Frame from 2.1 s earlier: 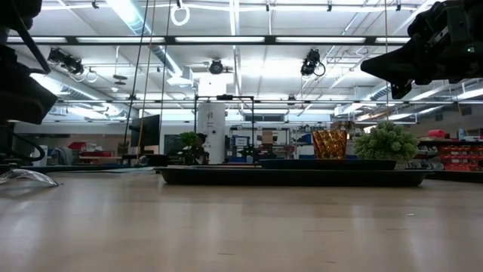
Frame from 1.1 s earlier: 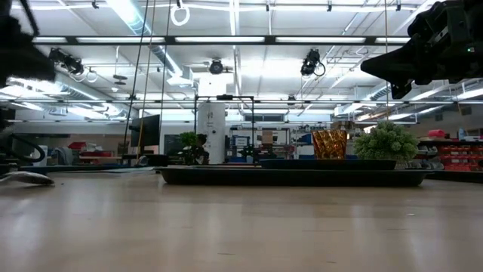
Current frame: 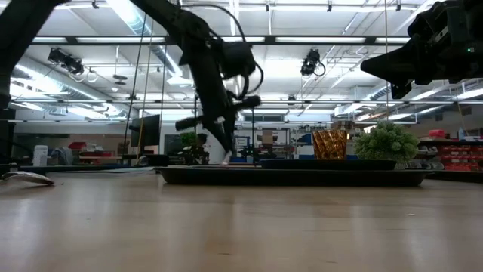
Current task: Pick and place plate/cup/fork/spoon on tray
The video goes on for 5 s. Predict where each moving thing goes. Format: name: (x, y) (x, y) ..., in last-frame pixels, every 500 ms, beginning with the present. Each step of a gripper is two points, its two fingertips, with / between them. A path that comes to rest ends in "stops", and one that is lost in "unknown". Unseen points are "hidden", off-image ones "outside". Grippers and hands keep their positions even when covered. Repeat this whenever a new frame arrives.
fork with wooden handle: (229, 156) (232, 165) stops
spoon with wooden handle: (17, 178) (17, 178) (17, 178) (17, 178) (17, 178) (17, 178) (17, 178) (20, 178) (30, 157) (168, 134) (216, 140)
left gripper: (228, 153)/(233, 153) (230, 162)/(237, 163) (170, 149)/(177, 148) (80, 137)/(86, 136) (15, 146)/(18, 145) (0, 151)/(0, 150) (0, 177)/(0, 174) (0, 180)/(0, 178) (0, 162)/(0, 160) (174, 135)/(179, 134) (215, 141)/(222, 139)

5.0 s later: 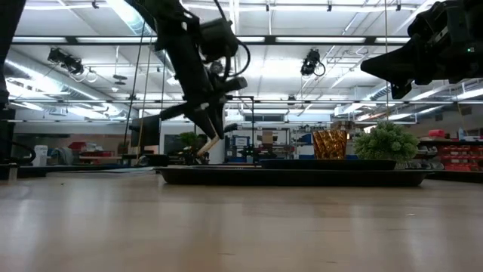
spoon with wooden handle: (216, 140) (214, 168) (214, 168) (214, 168) (213, 168) (206, 164) (196, 159) (195, 160) (201, 157) (210, 153) (207, 163)
left gripper: (215, 141)/(222, 139) (208, 165)/(220, 163) (205, 166)/(226, 162) (205, 170)/(226, 167) (206, 172)/(221, 171) (207, 167)/(213, 167) (203, 160)/(209, 160) (199, 161)/(205, 160) (205, 158)/(210, 157) (216, 155)/(220, 154) (212, 166)/(216, 165)

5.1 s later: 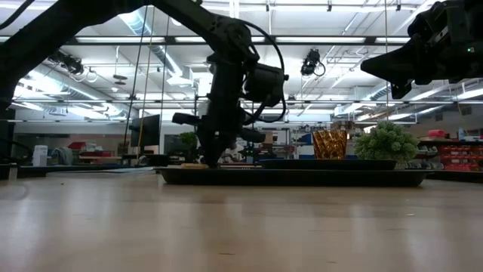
spoon with wooden handle: (206, 166) (217, 168) (217, 168) (218, 168) (220, 168) stops
left gripper: (211, 168)/(214, 168) (215, 171)/(224, 171) (220, 166)/(228, 168) (223, 166)/(230, 168) (239, 160)/(246, 162) (229, 167)/(235, 169) (232, 166)/(239, 168) (244, 162)/(252, 164) (236, 167)/(244, 169) (233, 164)/(241, 165) (236, 153)/(245, 155)

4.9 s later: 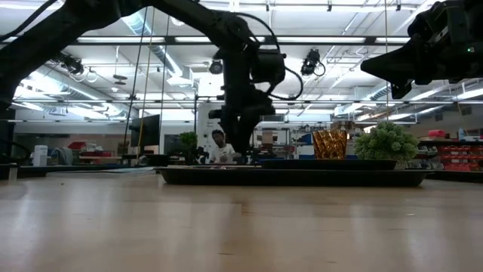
black tray: (294, 177) (294, 177) (294, 177) (294, 177) (291, 177) (288, 177) (284, 177) stops
left gripper: (236, 153)/(244, 155) (234, 153)/(248, 154) (232, 165)/(248, 166) (231, 173)/(248, 174) (230, 175)/(246, 175) (227, 175)/(241, 175) (222, 175)/(235, 175) (219, 174)/(232, 175) (220, 148)/(231, 150) (222, 107)/(229, 108) (254, 88)/(258, 89)

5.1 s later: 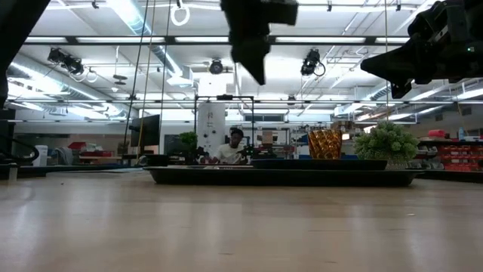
left gripper: (260, 85)/(264, 85) (277, 70)/(284, 71) (282, 37)/(294, 38) outside outside (138, 31)/(145, 42) (128, 53)/(135, 63) (122, 63)/(129, 72) (120, 52)/(128, 62) (120, 50)/(128, 60) (120, 48)/(128, 58)

